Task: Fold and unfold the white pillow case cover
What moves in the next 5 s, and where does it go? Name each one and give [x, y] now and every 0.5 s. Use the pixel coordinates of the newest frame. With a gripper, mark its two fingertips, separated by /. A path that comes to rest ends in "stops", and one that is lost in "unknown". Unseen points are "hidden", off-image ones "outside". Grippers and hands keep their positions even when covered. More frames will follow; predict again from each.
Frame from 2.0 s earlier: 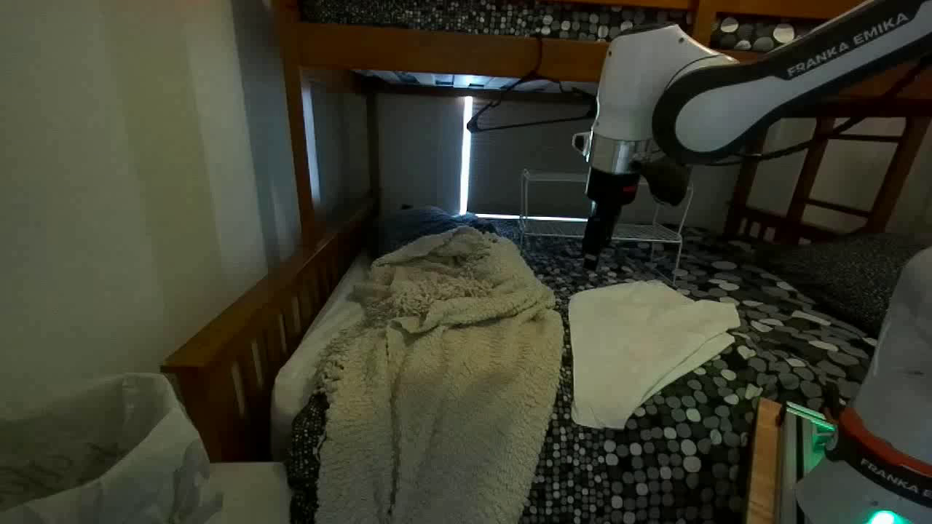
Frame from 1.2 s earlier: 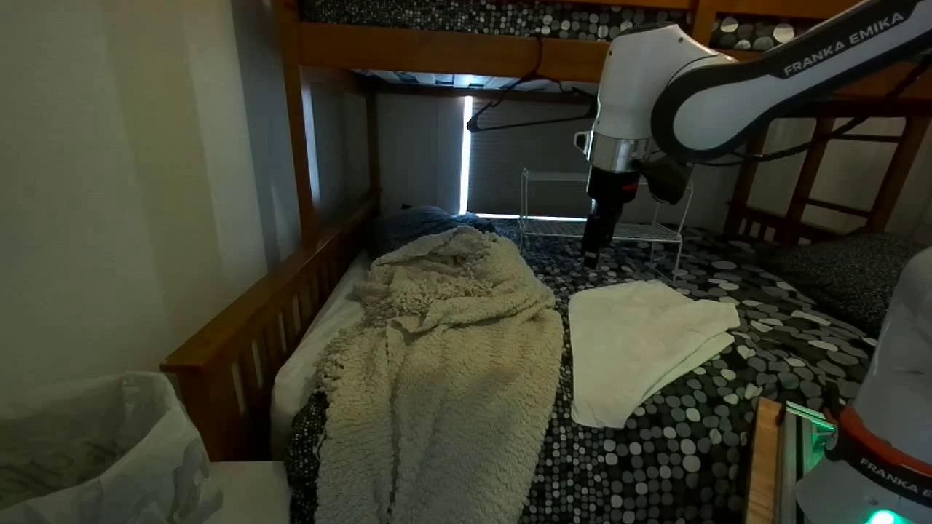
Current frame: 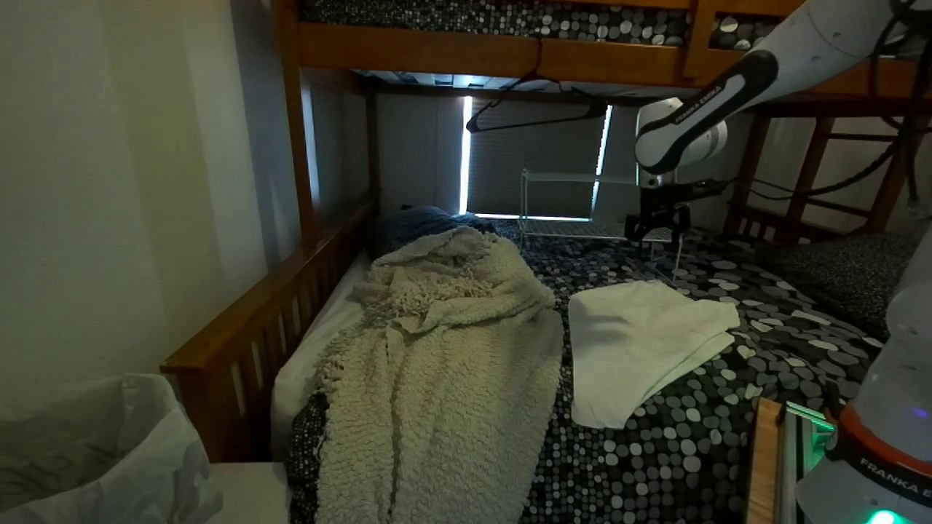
gripper: [674, 247]/[641, 255] [661, 236]/[629, 242] [659, 235]/[626, 240] [653, 256]/[621, 257] [643, 276]/[613, 276] [634, 284]/[607, 281] [628, 289]/[603, 285] [626, 292]/[602, 287] [623, 291]/[609, 289] [623, 286]/[623, 286] [637, 281]/[637, 281]

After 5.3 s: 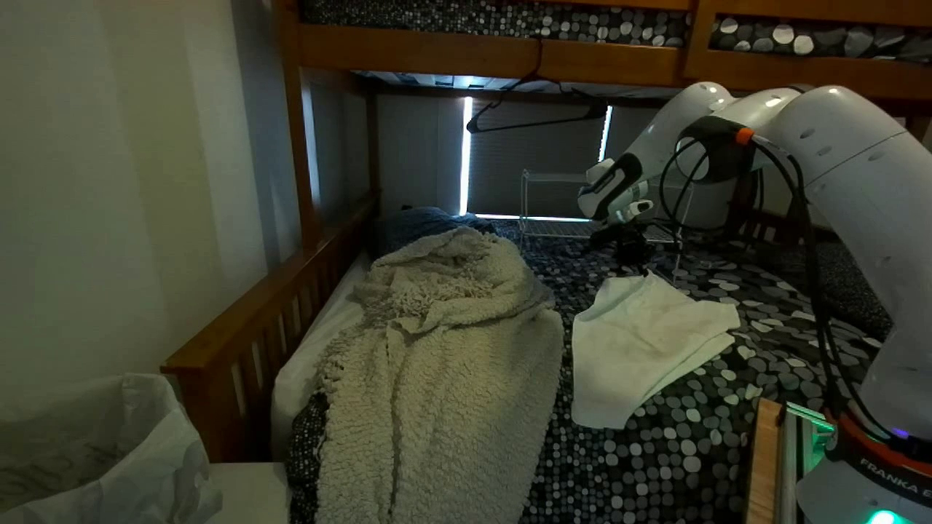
gripper: [646, 275]/[646, 275] [645, 276]/[645, 276] [664, 291]/[664, 291] [693, 307]/[693, 307] [706, 324]/[706, 324] [703, 311]/[690, 314] [684, 288]/[655, 291] [672, 303]/[643, 305] [671, 311]/[644, 312] [662, 315]/[644, 316] [655, 313]/[646, 314]

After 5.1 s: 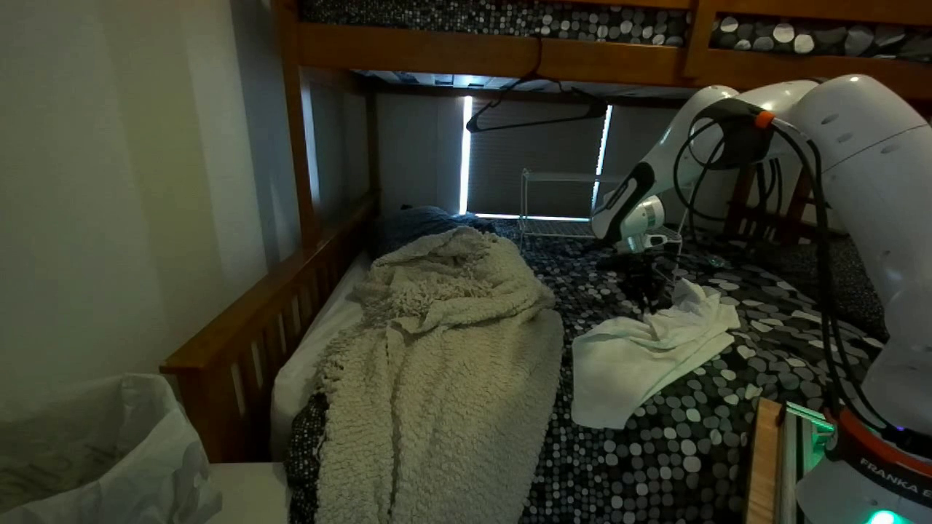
white pillowcase: [647, 352] [647, 352] [647, 350] [645, 346] [642, 341] [636, 336] [633, 335] stops
gripper: [655, 312]/[646, 313] [650, 311]/[647, 311] [643, 294]/[641, 294] [627, 257]/[625, 257] [622, 255]/[620, 255] [579, 245]/[578, 245] [564, 251]/[563, 250] [564, 247]/[563, 246] [561, 245]/[560, 244] [563, 261]/[550, 253] [579, 265]/[554, 256]

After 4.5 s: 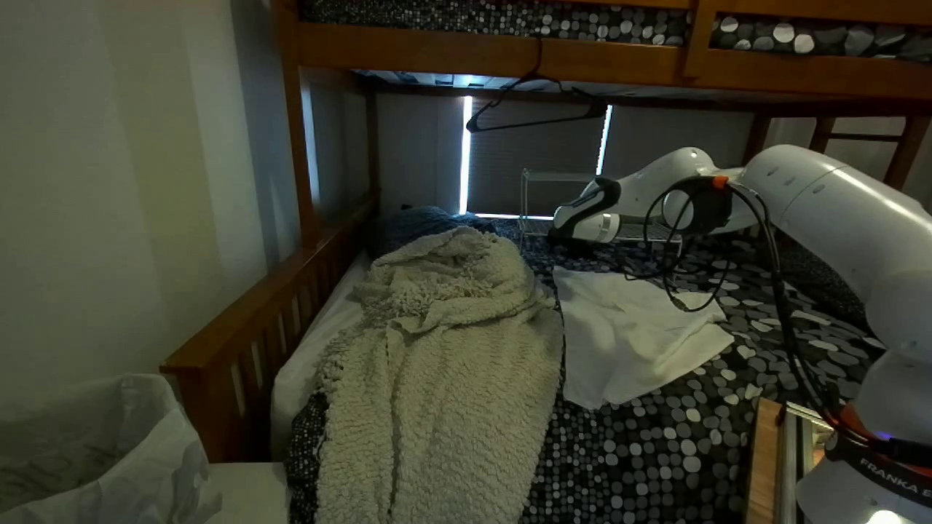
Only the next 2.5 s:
gripper: [563, 262]/[550, 253] [580, 265]/[555, 256] [594, 257]/[565, 254] [614, 244]/[585, 245] [659, 233]/[624, 235] [671, 215]/[632, 218]

